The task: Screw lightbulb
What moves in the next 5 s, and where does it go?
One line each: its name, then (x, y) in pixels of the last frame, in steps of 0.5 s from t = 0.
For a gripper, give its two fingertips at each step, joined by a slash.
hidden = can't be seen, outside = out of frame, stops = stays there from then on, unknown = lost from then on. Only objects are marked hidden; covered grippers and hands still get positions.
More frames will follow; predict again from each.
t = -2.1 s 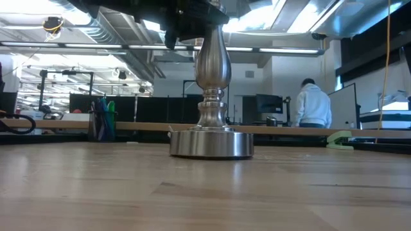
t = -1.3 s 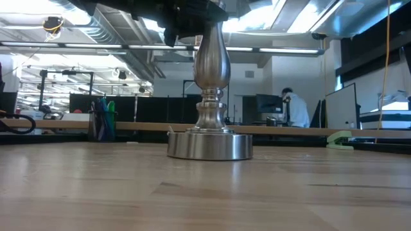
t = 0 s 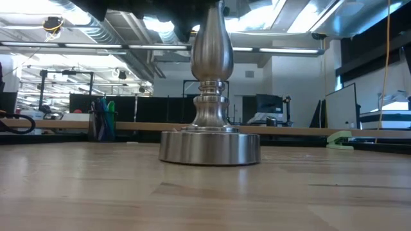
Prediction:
brushed silver table lamp: (211, 85) (211, 85) (214, 84) (207, 82) (200, 81) (209, 66) (207, 56) (198, 52) (200, 66) (198, 72) (199, 65)
robot's left gripper: (231, 21)/(230, 11) (230, 22)/(229, 12) (231, 23)/(232, 14) (222, 23)/(228, 18) (217, 23)/(224, 19) (223, 10)/(229, 2) outside outside outside (222, 10)/(229, 5) (218, 7)/(226, 2)

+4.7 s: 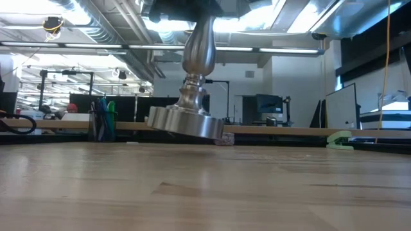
brushed silver table lamp: (195, 71) (201, 61) (213, 52) (218, 42) (212, 45) (202, 59) (199, 59) (209, 49) (216, 42) (213, 45) (200, 64)
robot's left gripper: (216, 13)/(224, 9) (217, 8)/(225, 3) outside outside outside outside (217, 2)/outside outside outside outside (221, 1)/outside

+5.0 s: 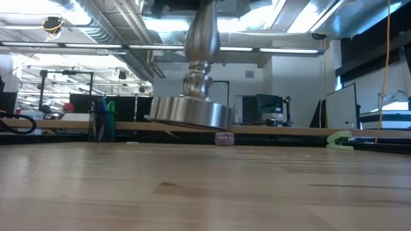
brushed silver table lamp: (200, 64) (184, 69) (201, 46) (213, 29) (211, 38) (208, 47) (201, 60) (202, 58) (223, 41) (218, 31) (218, 29)
robot's left gripper: (221, 1)/outside (206, 11)/(214, 7) outside outside outside outside (217, 0)/outside (212, 3)/(222, 0) outside outside outside

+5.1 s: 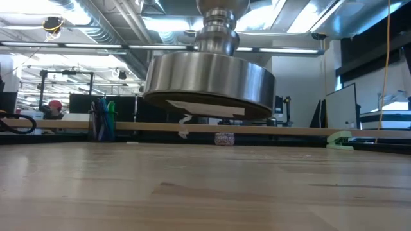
brushed silver table lamp: (218, 28) (218, 37) (214, 50) (198, 67) (197, 58) (211, 56) (221, 44) (221, 38) (207, 55) (195, 69) (195, 68)
robot's left gripper: outside outside outside (214, 3)/outside outside outside outside outside outside (209, 6)/(219, 3) (212, 8)/(221, 5)

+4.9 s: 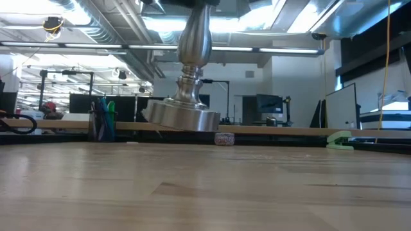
brushed silver table lamp: (191, 65) (211, 77) (218, 84) (211, 87) stops
robot's left gripper: (209, 8)/(218, 6) (235, 13)/(242, 7) (234, 28)/(243, 19) (203, 24)/(211, 8) (164, 10)/outside (138, 29)/(139, 6) outside outside outside outside outside
robot's right gripper: outside outside outside outside/(297, 6) outside (314, 64)/(300, 74) (292, 19)/(280, 42) (227, 23)/(229, 40) (208, 20)/(209, 30) (208, 27)/(210, 34) (209, 28)/(210, 35)

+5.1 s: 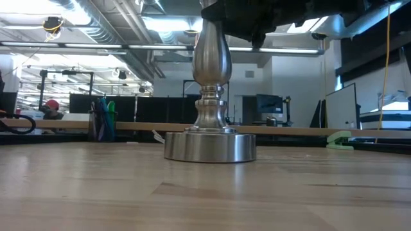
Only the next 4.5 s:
brushed silver table lamp: (211, 87) (213, 87) (215, 87) (208, 88) (198, 88) (197, 88) stops
robot's right gripper: (208, 28)/(210, 35) (209, 28)/(210, 36) (212, 40)/(216, 46) (213, 43)/(217, 48) (214, 49)/(215, 49) (217, 21)/(223, 34) (190, 32)/(200, 46) (184, 38)/(188, 45) stops

